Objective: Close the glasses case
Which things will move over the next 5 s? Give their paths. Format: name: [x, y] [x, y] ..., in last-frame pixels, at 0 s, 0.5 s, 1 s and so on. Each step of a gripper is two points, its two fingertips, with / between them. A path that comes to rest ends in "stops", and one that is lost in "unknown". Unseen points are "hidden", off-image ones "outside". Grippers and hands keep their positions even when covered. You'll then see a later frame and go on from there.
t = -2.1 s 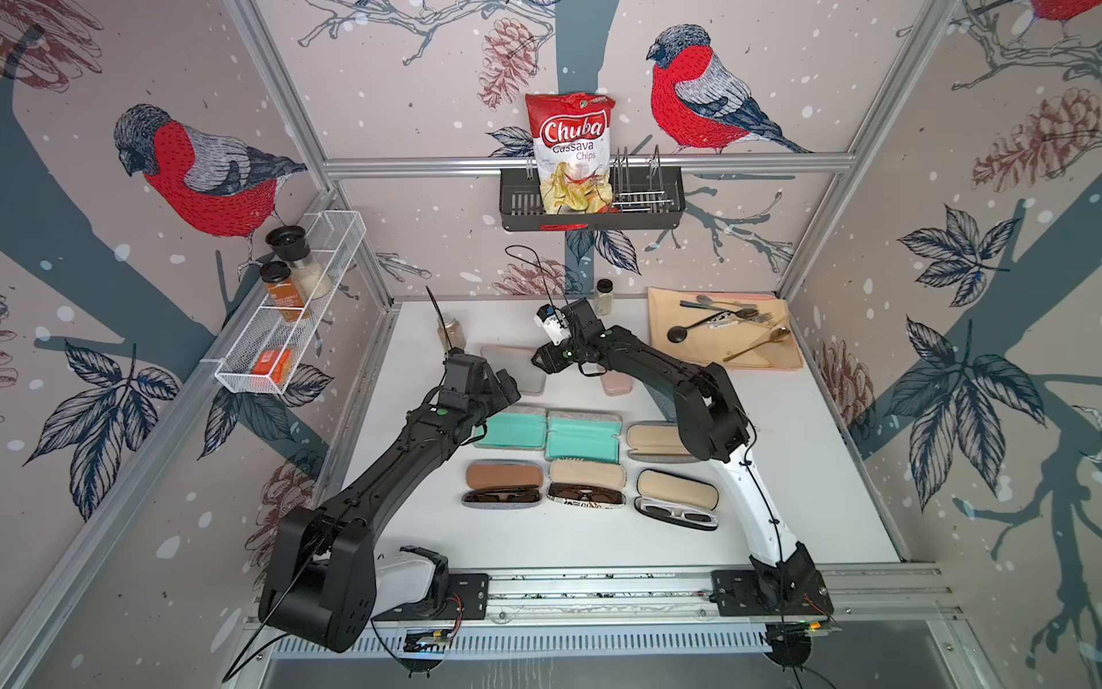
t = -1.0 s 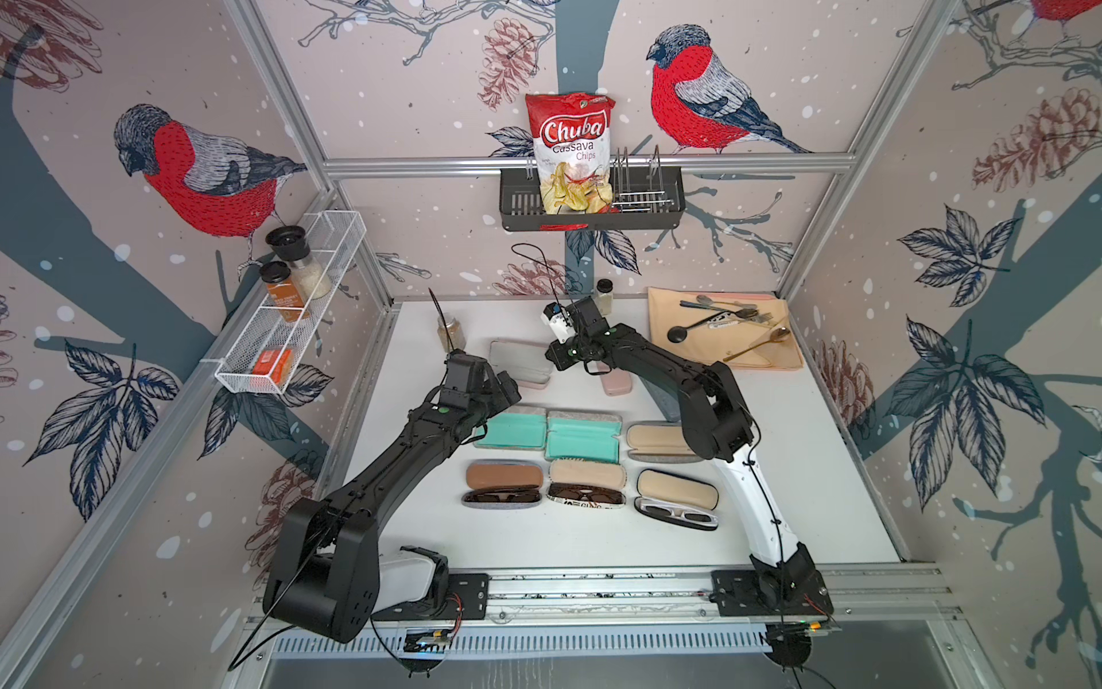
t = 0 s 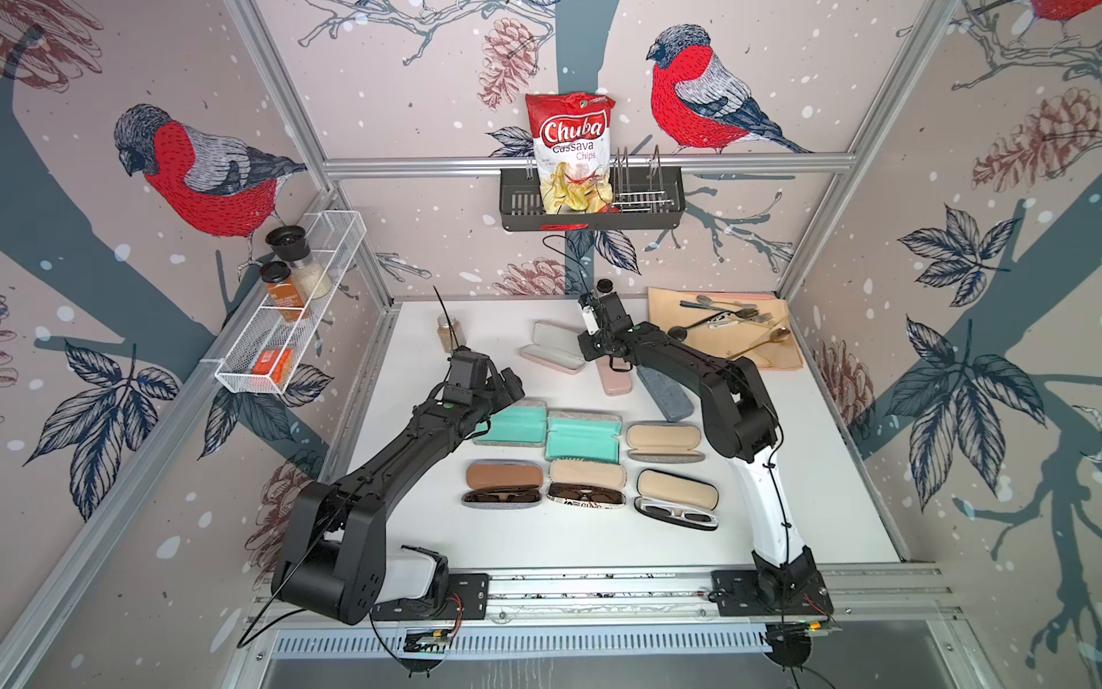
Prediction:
robot's left gripper: [488, 401]/[520, 382] [490, 400]/[522, 381] [488, 400]/[520, 380] [490, 390]/[522, 371] [517, 356]/[527, 350] [536, 362]/[537, 362] stops

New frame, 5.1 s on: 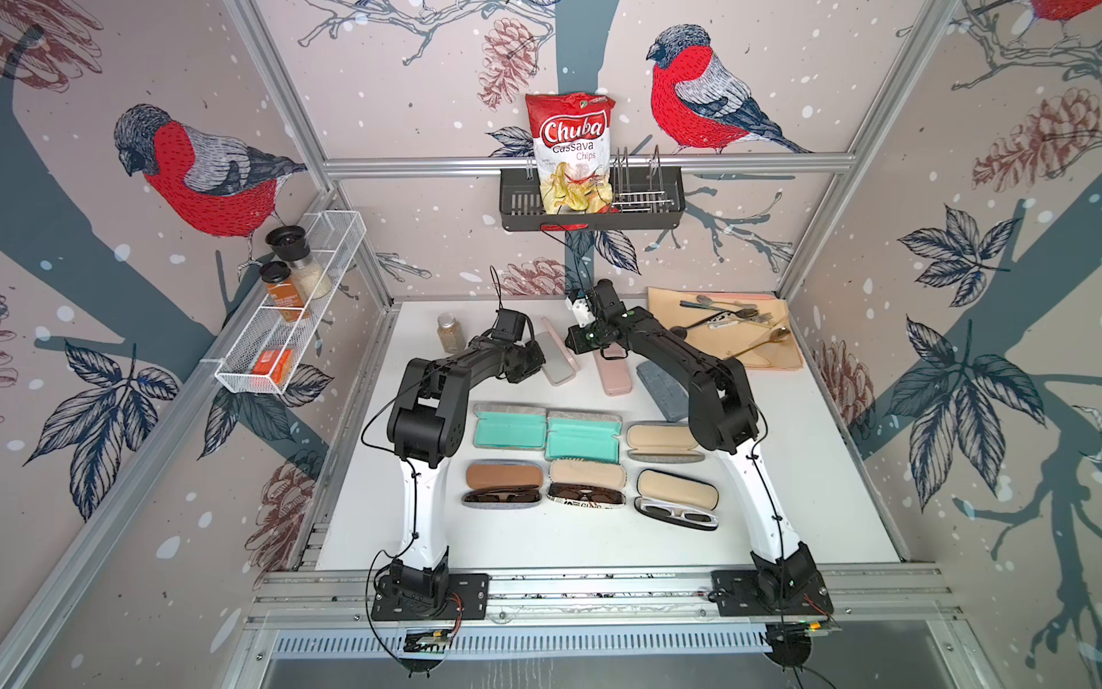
robot's left gripper: [540, 366]/[541, 365] [540, 366]/[541, 365] [542, 366]/[543, 365] [542, 365]/[543, 364] [541, 349]/[543, 347] [512, 368]/[542, 349] [459, 384]/[491, 359] [436, 409]/[468, 380] [436, 415]/[468, 386] stops
robot's right gripper: [564, 344]/[570, 343] [559, 347]/[565, 346] [555, 356]/[561, 354] [556, 357]/[563, 356] [560, 355]/[568, 353] [542, 378]/[558, 368] [527, 395]/[545, 379] [516, 412]/[533, 393] [515, 420]/[530, 401] [518, 420]/[527, 408] [520, 416]/[524, 411]

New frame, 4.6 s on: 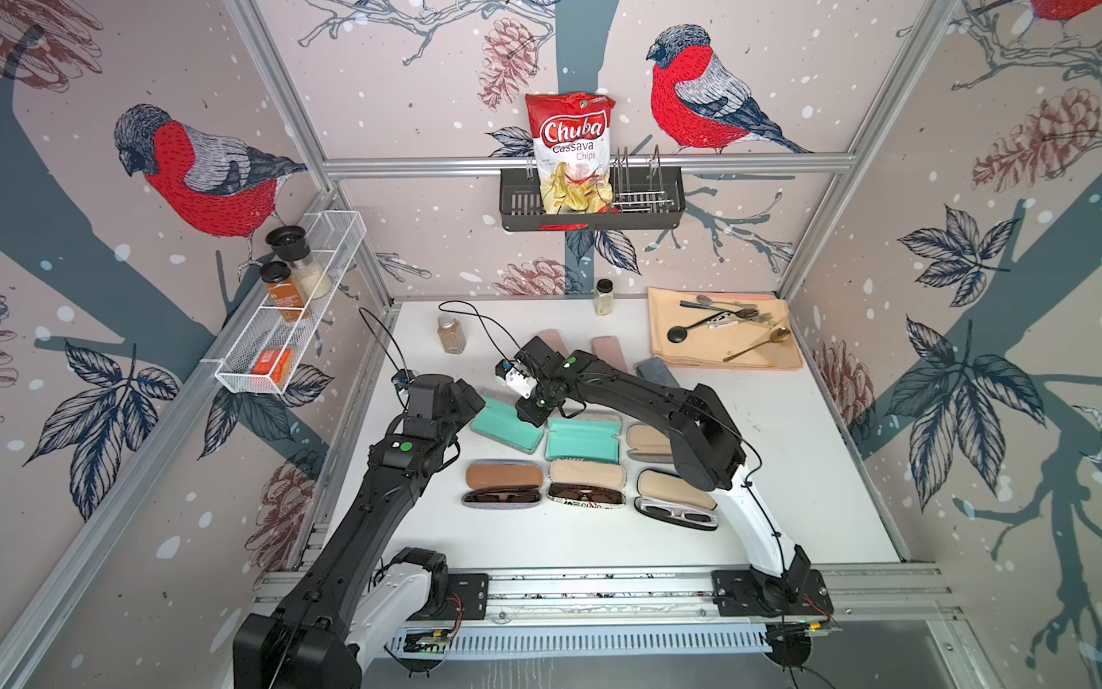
grey glasses case with teal lining: [510, 420] [511, 417] [513, 398] [520, 382] [525, 373] stops
robot's left gripper: [439, 418]/[471, 389] [440, 419]/[471, 390] [442, 418]/[474, 389] [449, 419]/[480, 391] [452, 419]/[483, 391] [453, 418]/[483, 390] [458, 413]/[488, 386] [480, 407]/[505, 386] [503, 400]/[504, 399] stops
robot's right gripper: [519, 419]/[526, 410] [521, 414]/[525, 410] [526, 396]/[530, 392] [535, 372]/[540, 368] [538, 370]/[543, 366] [536, 373]/[543, 367] [531, 371]/[541, 362] [536, 359]/[549, 351] [551, 352]/[556, 349] [543, 357]/[548, 355] [541, 366]/[546, 364]

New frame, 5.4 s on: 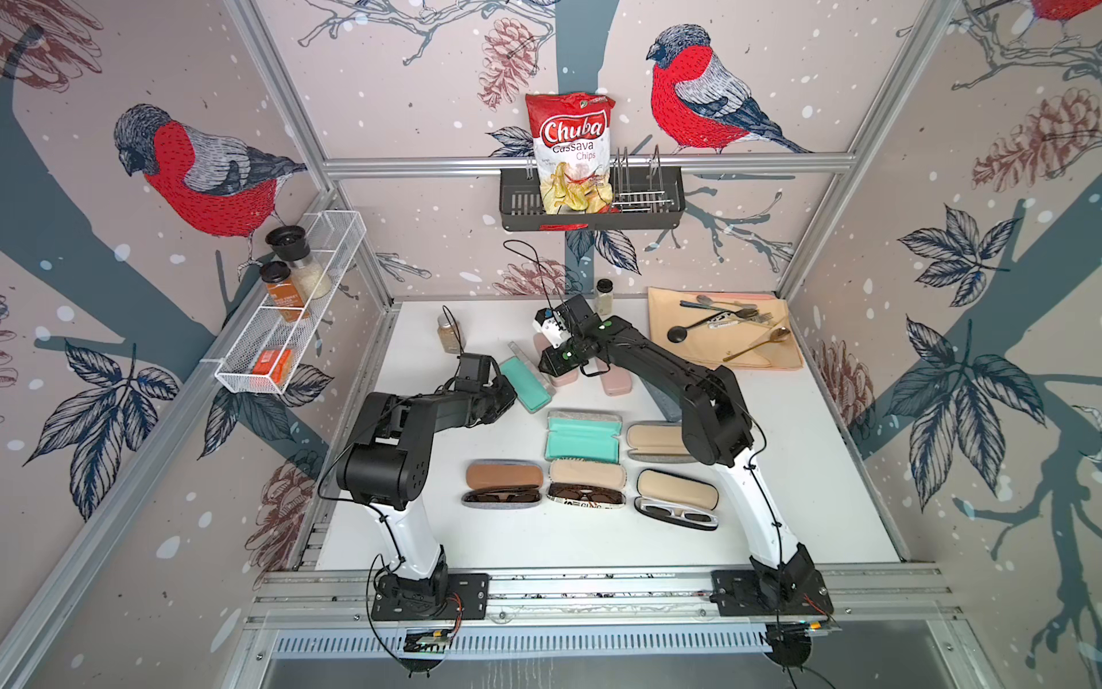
robot's left gripper: [514, 398]/[515, 397] [515, 396]/[516, 396] [516, 396]/[516, 396] [516, 396]/[517, 396] [517, 397]/[518, 396] [512, 377]/[513, 377] [465, 386]/[494, 362] [426, 414]/[456, 383] [423, 427]/[454, 395] stops
robot's right gripper: [538, 369]/[544, 366] [538, 371]/[544, 368] [533, 377]/[539, 373] [531, 383]/[538, 379] [531, 385]/[539, 381] [535, 378]/[545, 372] [518, 405]/[536, 389] [502, 450]/[525, 420] [503, 462]/[516, 443] [503, 472]/[515, 453] [504, 476]/[514, 461]

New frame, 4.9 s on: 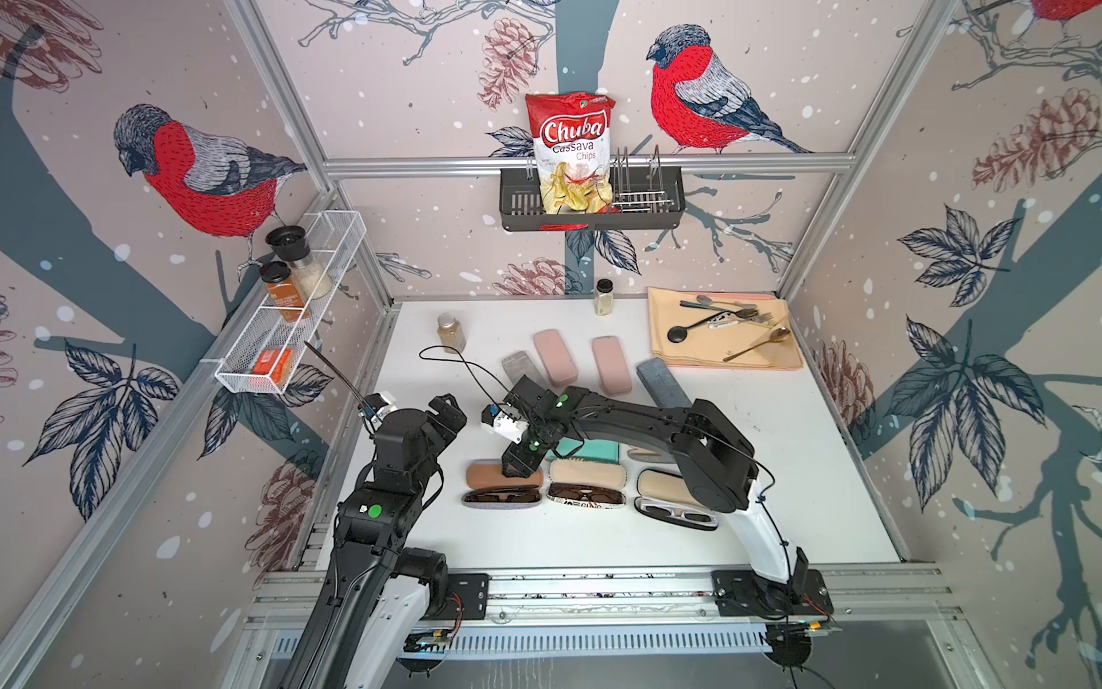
lilac glasses case with brown lining and sunglasses: [503, 484] [502, 484] [497, 480] [497, 467] [503, 450] [509, 432] [513, 425] stops
robot's left gripper: [421, 429]/[451, 397] [422, 430]/[452, 398] [422, 430]/[452, 398] [423, 431]/[453, 399] [437, 442]/[465, 410] [461, 466]/[484, 434] [465, 463]/[487, 431] [468, 466]/[488, 434] [480, 453]/[484, 446] [489, 439]/[490, 438] [491, 440]/[492, 439]
robot's right gripper: [504, 475]/[515, 459] [506, 477]/[512, 468] [509, 474]/[511, 471] [511, 456]/[512, 453] [520, 424]/[522, 421] [526, 415]/[528, 412] [524, 415]/[528, 410] [522, 417]/[528, 409] [526, 402]/[530, 398] [534, 392]/[535, 392] [533, 405]/[535, 404]

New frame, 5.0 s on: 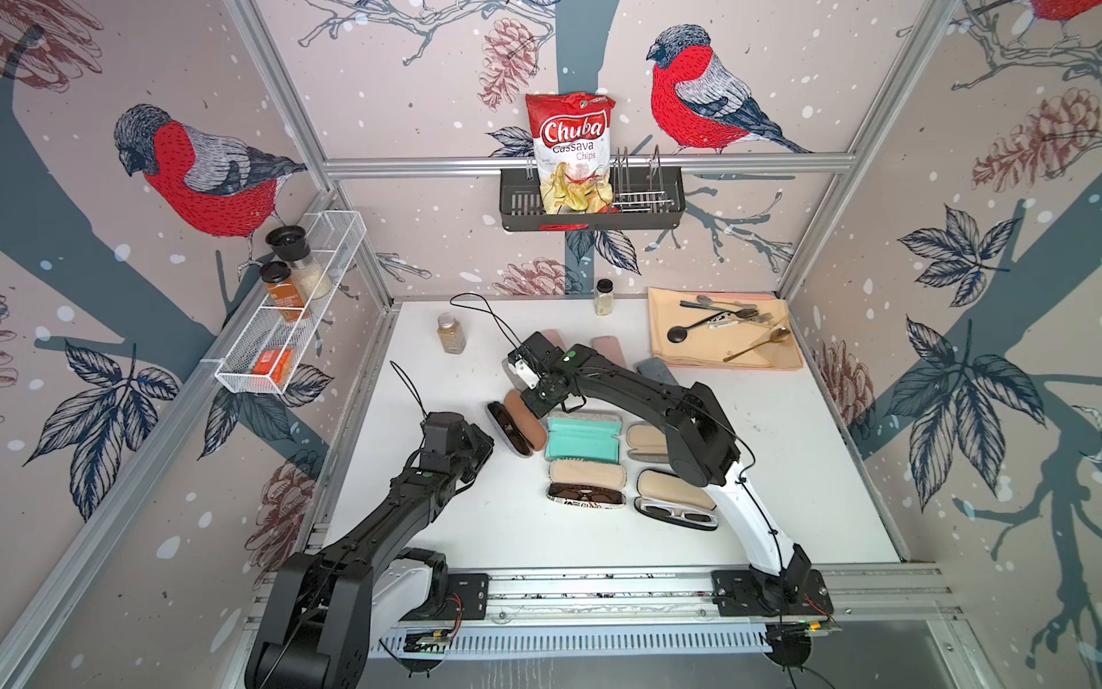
lilac glasses case with brown lining and sunglasses: [517, 424] [514, 424] [513, 426] [511, 428] [510, 431] [507, 436] [506, 438] [499, 443] [495, 445] [490, 444] [484, 443]
robot's right gripper: [533, 405]/[535, 403] [530, 409]/[533, 407] [526, 410]/[529, 408] [523, 414]/[526, 411] [520, 418]/[523, 415] [511, 428]/[514, 425] [510, 431]/[513, 428] [510, 436]/[513, 432] [504, 439]/[507, 435] [495, 433]/[499, 429] [502, 417]/[507, 412]

